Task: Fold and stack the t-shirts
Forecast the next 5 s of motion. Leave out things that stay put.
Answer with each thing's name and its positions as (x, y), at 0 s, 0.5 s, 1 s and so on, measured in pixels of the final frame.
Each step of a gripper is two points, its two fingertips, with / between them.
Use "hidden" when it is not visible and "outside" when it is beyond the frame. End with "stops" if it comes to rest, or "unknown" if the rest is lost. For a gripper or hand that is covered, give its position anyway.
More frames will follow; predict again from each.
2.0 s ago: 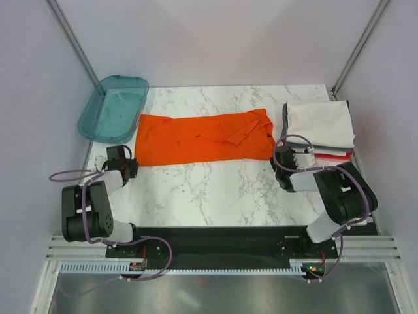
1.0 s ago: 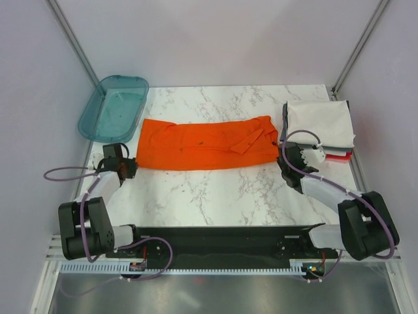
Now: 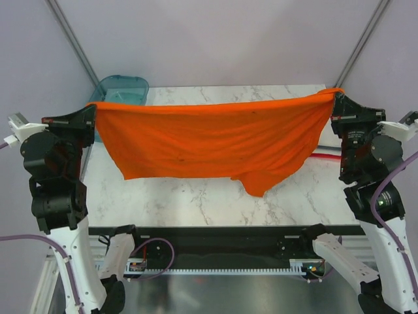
orange t-shirt: (214, 139) (208, 130) (209, 65) (211, 97) (213, 123) (213, 131) (215, 144) (217, 151) stops
robot's left gripper: (93, 104)/(93, 104) (115, 103)/(115, 103) (114, 47)/(114, 47) (140, 120)/(140, 120) (141, 129)/(141, 129) (141, 155)/(141, 155) (138, 173)/(138, 173) (137, 186)/(137, 184) (132, 172)/(137, 163) (158, 140)/(170, 133) (160, 126)/(173, 122)
robot's right gripper: (338, 92)/(338, 92) (299, 81)/(299, 81) (304, 27)/(304, 27) (279, 105)/(279, 105) (278, 119)/(278, 119) (280, 140)/(280, 140) (286, 171)/(286, 171) (294, 186)/(296, 191) (287, 161)/(291, 165) (258, 126)/(263, 128) (257, 105)/(264, 108)

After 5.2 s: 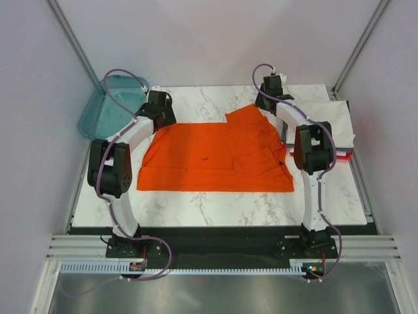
robot's left gripper: (160, 124)/(172, 120) (158, 121)/(169, 119) (158, 125)/(168, 124) (164, 125)/(170, 124) (167, 127)/(167, 127) (163, 125)/(163, 125) (153, 118)/(153, 118) (155, 125)/(155, 125) (152, 124)/(152, 124) (153, 118)/(153, 118) (150, 117)/(153, 117)
robot's right gripper: (258, 104)/(266, 106) (253, 105)/(260, 106) (257, 106)/(257, 106) (257, 106)/(257, 106) (257, 105)/(257, 105) (258, 105)/(258, 105) (258, 105)/(258, 105) (259, 108)/(259, 108) (261, 110)/(261, 110) stops

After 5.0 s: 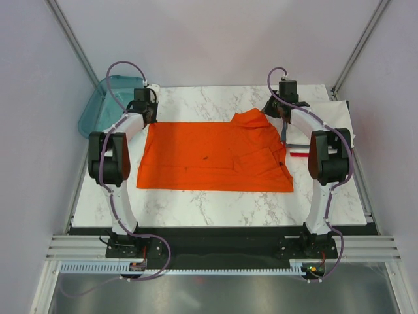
robot's left gripper: (150, 117)/(152, 117) (154, 111)/(159, 111) (153, 119)/(165, 118) (151, 124)/(159, 123) (152, 125)/(157, 124) (148, 126)/(158, 125) (145, 126)/(155, 124) (146, 125)/(152, 123) (150, 125)/(150, 125) (148, 126)/(148, 126) (146, 123)/(146, 123)

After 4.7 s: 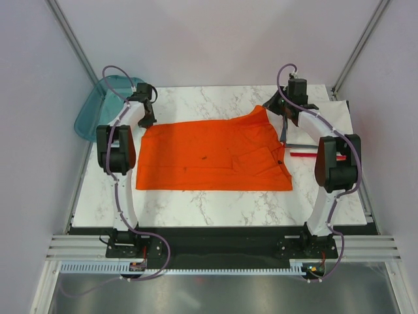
orange t-shirt: (214, 153) (213, 154) (214, 157) (214, 162) (214, 165) stops
robot's left gripper: (148, 127)/(148, 127) (145, 124)/(145, 124) (145, 125)/(145, 125) (141, 133)/(141, 133) (141, 141)/(141, 141) (140, 147)/(140, 147) (129, 157)/(143, 152) (129, 155)/(146, 145) (162, 152)/(175, 146) (194, 151)/(206, 147) (201, 152)/(213, 148)
robot's right gripper: (265, 106)/(265, 106) (267, 114)/(267, 114) (271, 119)/(271, 119) (274, 130)/(274, 130) (274, 142)/(274, 142) (273, 157)/(273, 157) (273, 168)/(277, 170) (260, 162)/(265, 164) (246, 153)/(250, 154) (239, 157)/(245, 159) (234, 174)/(238, 175)

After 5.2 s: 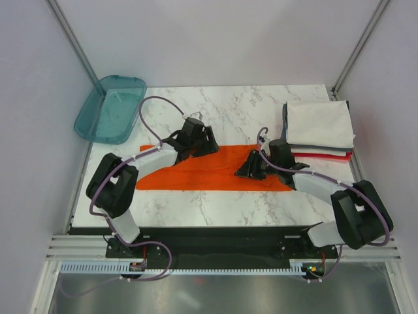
robot's left gripper: (206, 152)/(219, 149) (226, 164)/(238, 163) (232, 174)/(242, 172) (232, 180)/(241, 178) (237, 178)/(240, 177) (238, 177)/(238, 177) (234, 177)/(234, 177) (230, 182)/(232, 181) (200, 162)/(204, 161) (173, 153)/(173, 153) (170, 156)/(170, 156)
robot's right gripper: (235, 174)/(240, 175) (261, 160)/(262, 160) (258, 165)/(258, 165) (254, 170)/(254, 170) (254, 171)/(254, 171) (255, 171)/(255, 171) (259, 174)/(259, 174) (260, 186)/(260, 186) (260, 176)/(260, 176) (260, 178)/(260, 178) (260, 174)/(260, 174)

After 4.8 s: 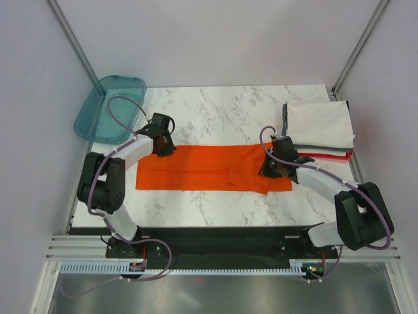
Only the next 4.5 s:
orange t-shirt: (214, 168) (214, 165) (212, 163) (217, 169) (222, 166) (222, 158) (221, 155) stops
robot's left gripper: (171, 153)/(171, 153) (171, 156)/(171, 156) (171, 166)/(171, 166) (188, 190)/(188, 190) (210, 201)/(210, 201) (202, 171)/(202, 171) (188, 174)/(188, 174) (182, 176)/(183, 176) (188, 195)/(190, 194) (191, 209)/(196, 208)
robot's right gripper: (259, 173)/(259, 173) (260, 170)/(260, 170) (258, 153)/(258, 153) (252, 135)/(252, 135) (242, 122)/(242, 122) (230, 113)/(230, 113) (227, 109)/(227, 109) (233, 100)/(237, 101) (250, 177)/(254, 177) (250, 209)/(255, 210)

